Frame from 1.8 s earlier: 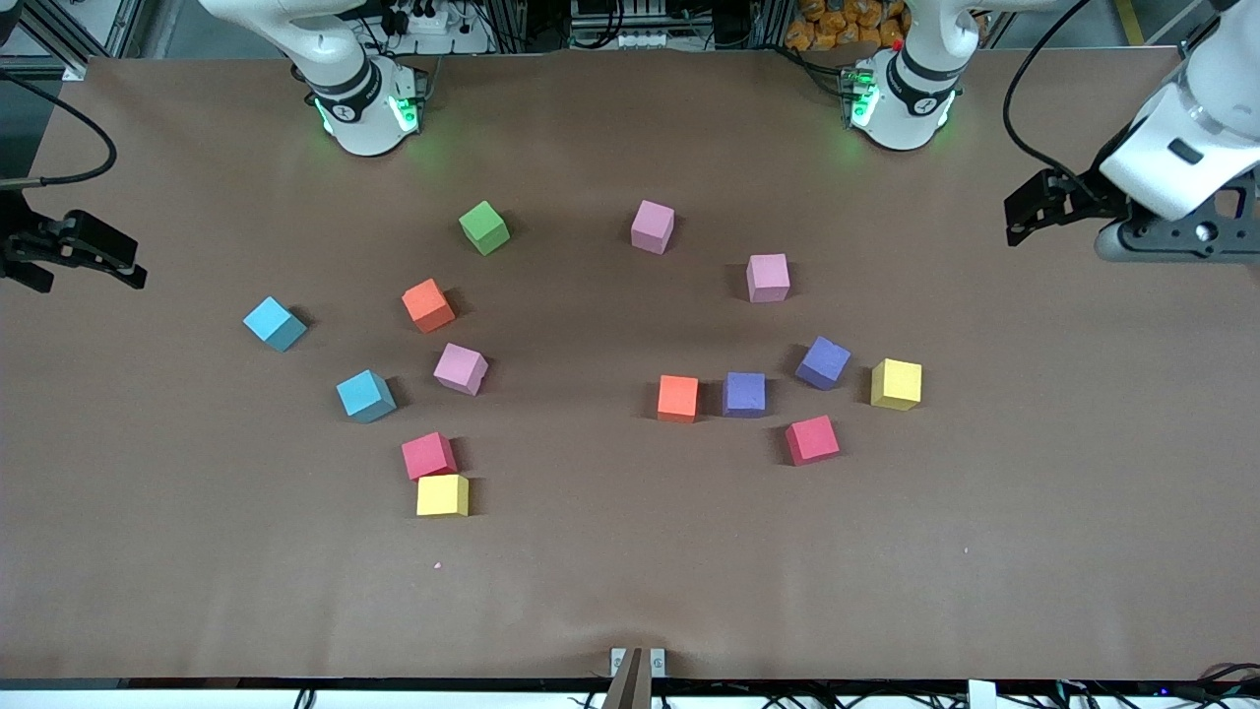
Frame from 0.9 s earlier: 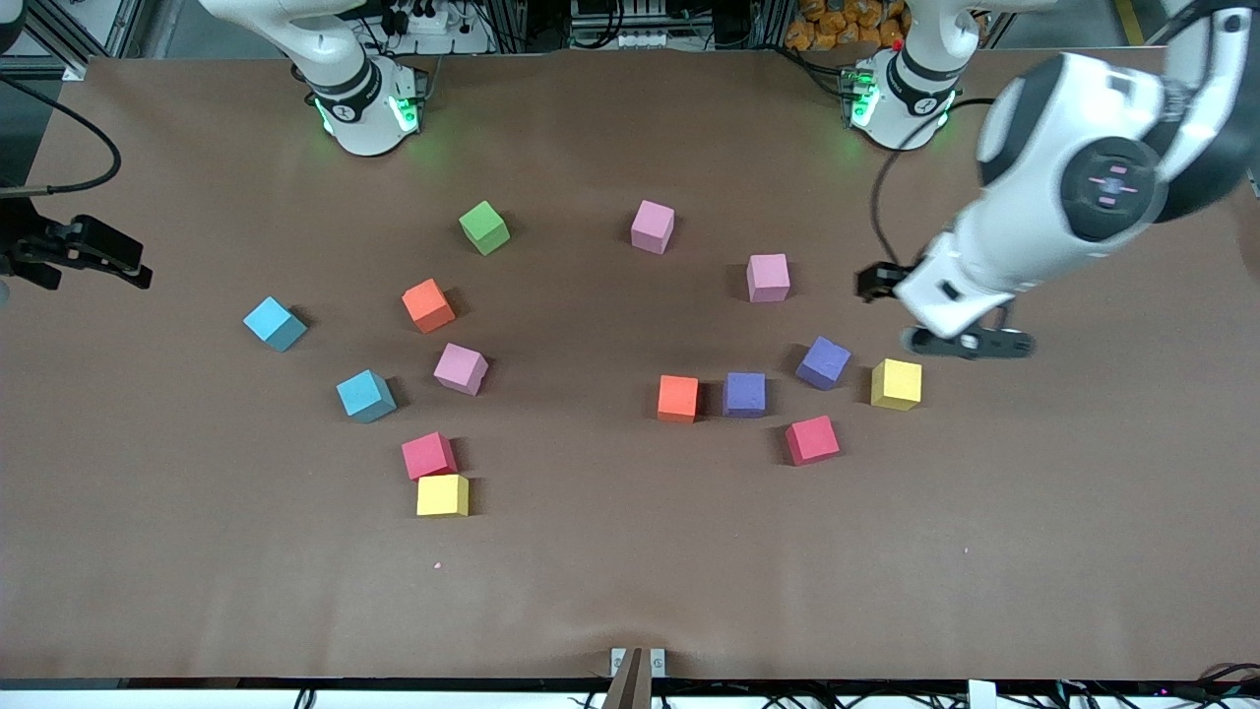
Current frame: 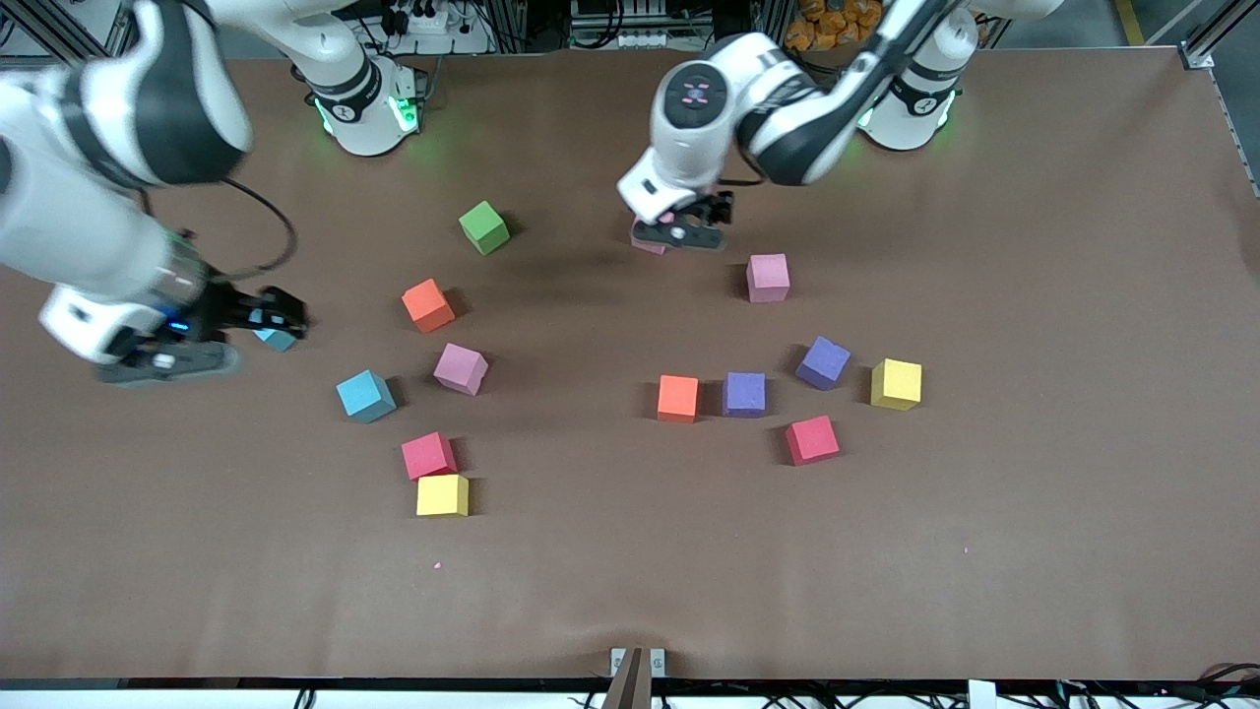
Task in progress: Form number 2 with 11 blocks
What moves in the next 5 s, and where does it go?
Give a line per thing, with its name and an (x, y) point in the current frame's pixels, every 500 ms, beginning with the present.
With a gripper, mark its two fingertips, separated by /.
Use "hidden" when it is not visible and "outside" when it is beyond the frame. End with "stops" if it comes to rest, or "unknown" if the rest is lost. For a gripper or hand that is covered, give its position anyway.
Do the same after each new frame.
pink block: (652, 226) (652, 226) (652, 226) hidden (614, 250) hidden hidden hidden hidden hidden (602, 262)
orange block: (427, 305) (427, 305) (427, 305) (427, 305) (427, 305) (427, 307) (427, 313) (436, 302) (482, 289) (529, 275) (560, 264)
robot's left gripper: (649, 218)/(703, 224) (626, 217)/(673, 223) (628, 224)/(674, 230) (619, 237)/(650, 237) (584, 252)/(614, 250) (585, 266)/(613, 266) (581, 264)/(621, 264) (582, 278)/(632, 271) (659, 300)/(709, 287) (729, 306)/(778, 295) (739, 295)/(788, 283)
robot's right gripper: (230, 343)/(300, 332) (358, 345)/(415, 328) (369, 325)/(421, 306) (389, 314)/(437, 293) (403, 313)/(448, 291) (411, 314)/(446, 297) (413, 320)/(439, 303) (418, 313)/(440, 290) (477, 289)/(491, 263) (538, 272)/(543, 245) (559, 278)/(563, 251)

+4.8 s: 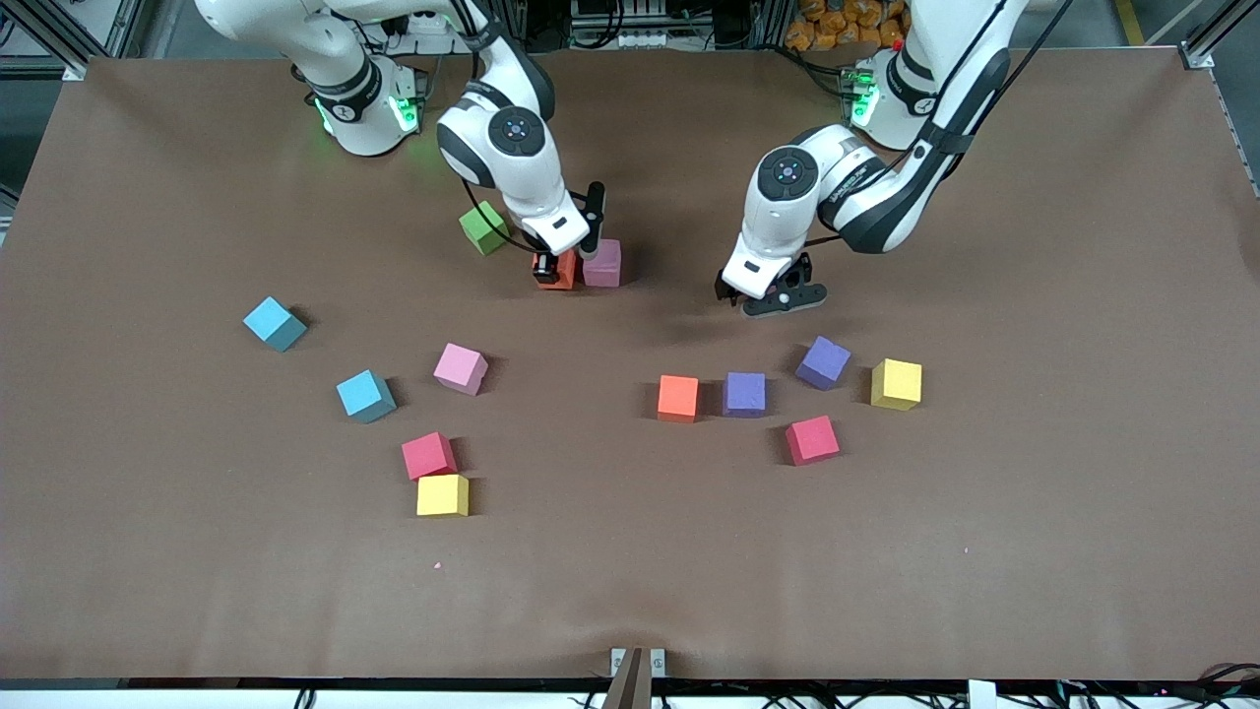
pink block: hidden (768, 278) (768, 278) (766, 285) (748, 297) (679, 280) (663, 280) (656, 267) (649, 273) stops
robot's left gripper: (734, 302)/(783, 291) (749, 293)/(797, 280) (744, 286)/(792, 273) (746, 286)/(779, 278) (729, 299)/(755, 285) (667, 287)/(683, 264) (661, 294)/(664, 267) (657, 288)/(655, 261) (647, 289)/(648, 262) stops
robot's right gripper: (552, 279)/(557, 252) (566, 271)/(569, 244) (569, 272)/(572, 245) (568, 276)/(573, 239) (546, 277)/(555, 231) (463, 341)/(485, 294) (442, 379)/(463, 332) (450, 385)/(470, 338) (457, 388)/(473, 349) (446, 384)/(460, 355) (448, 375)/(472, 352)

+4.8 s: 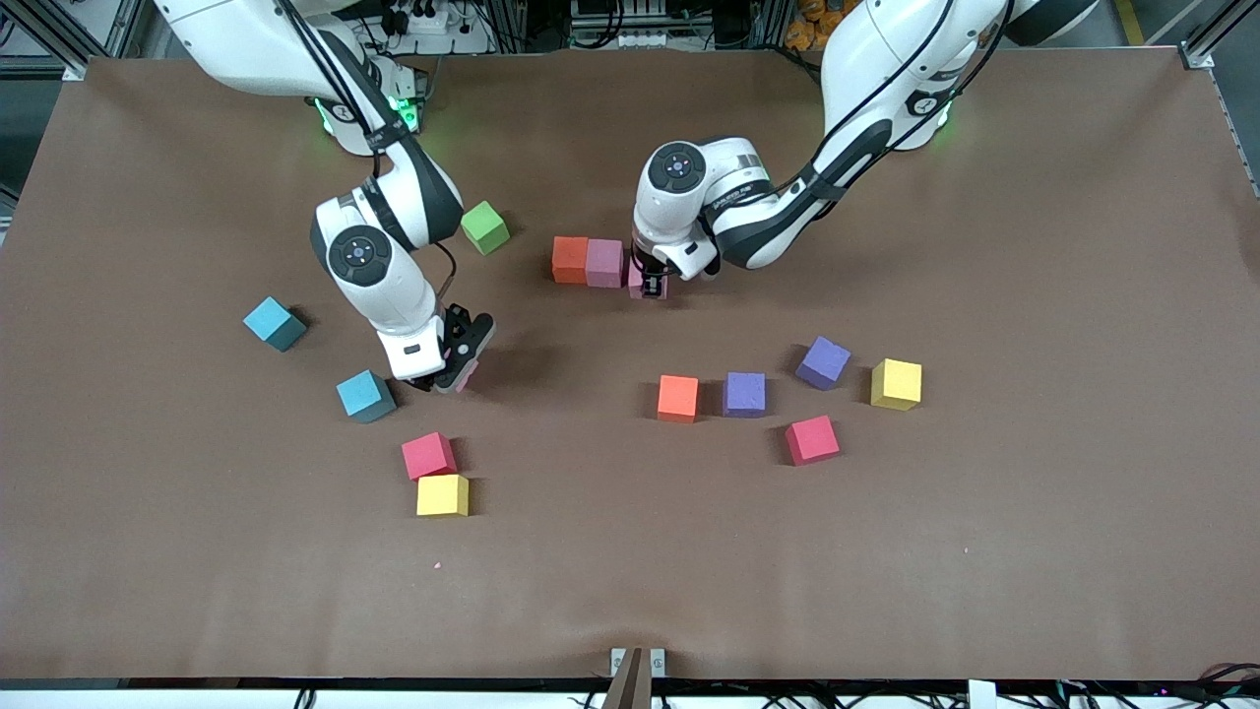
pink block: (451, 364) (465, 359) (485, 349) (514, 340) (558, 333) (607, 318) (630, 304) stops
robot's left gripper: (646, 291)/(647, 265) (636, 284)/(637, 258) (634, 283)/(635, 252) (634, 291)/(636, 246) (664, 321)/(661, 273) (702, 401)/(691, 350) (696, 417)/(696, 367) (694, 416)/(695, 367) (681, 410)/(685, 361) (679, 410)/(682, 362) (688, 417)/(694, 385)
robot's right gripper: (442, 381)/(461, 354) (459, 368)/(486, 348) (467, 360)/(498, 345) (503, 344)/(535, 341) (536, 338)/(569, 341) (597, 316)/(629, 322) (616, 306)/(646, 312) (618, 300)/(648, 305) (618, 300)/(648, 305) (616, 301)/(646, 305) (607, 301)/(649, 307)

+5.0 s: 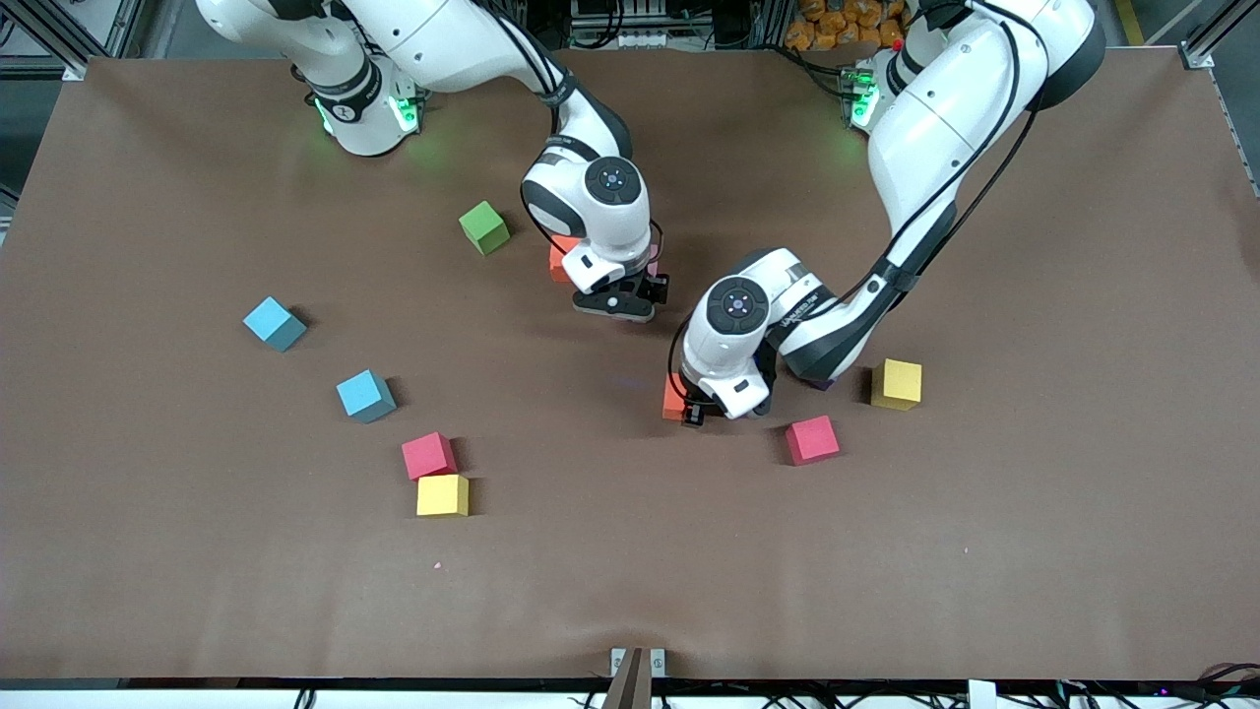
robot's left gripper: (688, 416)/(693, 384) (674, 411)/(694, 385) (649, 389)/(680, 378) (635, 369)/(668, 369) (624, 367)/(656, 368) (615, 362)/(648, 364) (611, 357)/(643, 358) (610, 352)/(643, 353) (610, 349)/(643, 350) stops
robot's right gripper: (609, 301)/(648, 307) (598, 296)/(648, 304) (522, 299)/(579, 298) (410, 375)/(465, 358) (375, 426)/(427, 407) (389, 459)/(441, 437) (390, 465)/(440, 441) (403, 468)/(452, 445) (413, 471)/(451, 452) (416, 472)/(447, 456) (414, 444)/(444, 423)

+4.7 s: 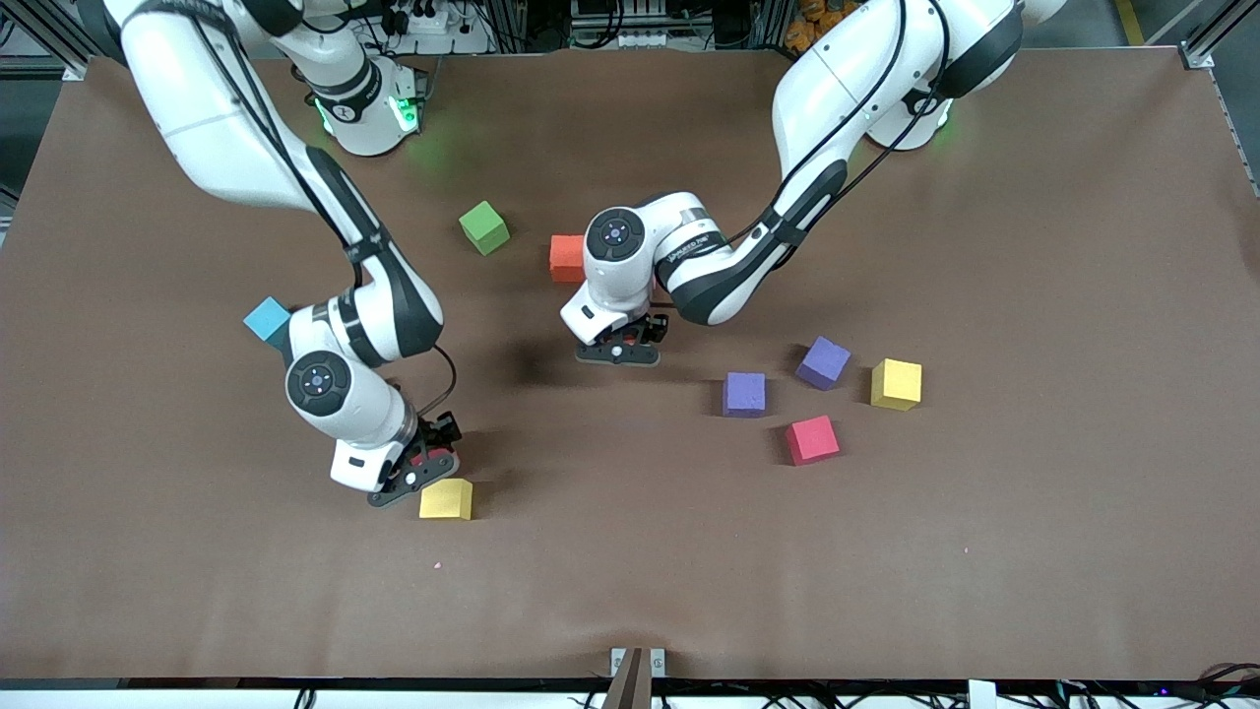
red block: (427, 459) (432, 441) (436, 423) (470, 398) (516, 369) (562, 341) (576, 330) (583, 325) stops
robot's left gripper: (608, 342)/(640, 344) (608, 336)/(644, 339) (598, 334)/(649, 337) (650, 371)/(705, 366) (722, 409)/(778, 407) (715, 401)/(769, 401) (713, 396)/(766, 397) (716, 394)/(768, 394) (723, 400)/(755, 396) (723, 410)/(752, 398) (721, 411)/(747, 393)
robot's right gripper: (416, 465)/(447, 448) (408, 434)/(438, 412) (419, 429)/(446, 404) (441, 426)/(459, 395) (519, 395)/(529, 364) (560, 356)/(565, 326) (574, 346)/(577, 316) (582, 342)/(585, 313) stops

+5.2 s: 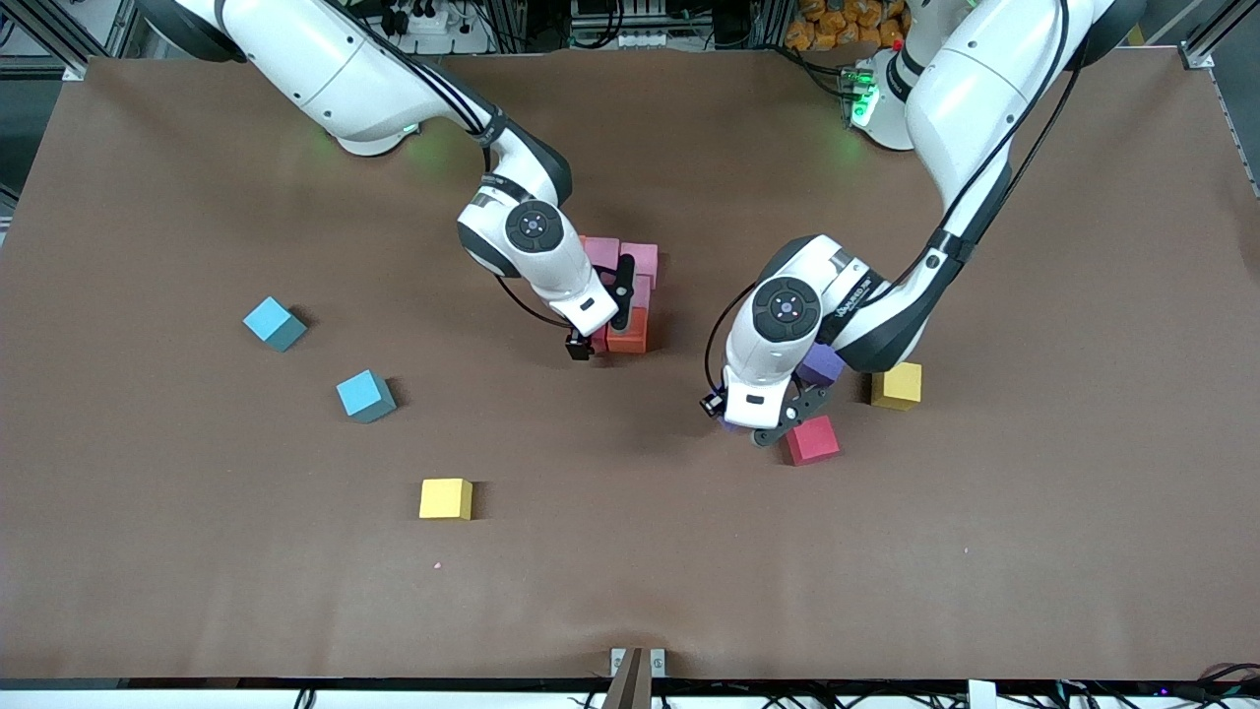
purple block: (738, 406) (718, 397) (698, 389) (673, 377) (616, 343) (558, 309) (541, 302) (543, 304) (548, 307) (555, 311) (560, 318)
robot's left gripper: (720, 411)/(745, 392) (716, 410)/(738, 388) (695, 401)/(712, 376) (667, 386)/(682, 360) (594, 338)/(607, 312) (541, 310)/(550, 284) (534, 313)/(537, 285) (538, 311)/(541, 285) (543, 316)/(546, 289) (553, 327)/(556, 300) (567, 346)/(568, 317)
robot's right gripper: (588, 351)/(594, 305) (573, 327)/(581, 280) (556, 335)/(565, 284) (479, 372)/(499, 320) (402, 454)/(428, 400) (401, 506)/(418, 450) (423, 513)/(438, 458) (434, 524)/(448, 470) (433, 532)/(447, 478) (438, 529)/(449, 490) (438, 529)/(447, 499)

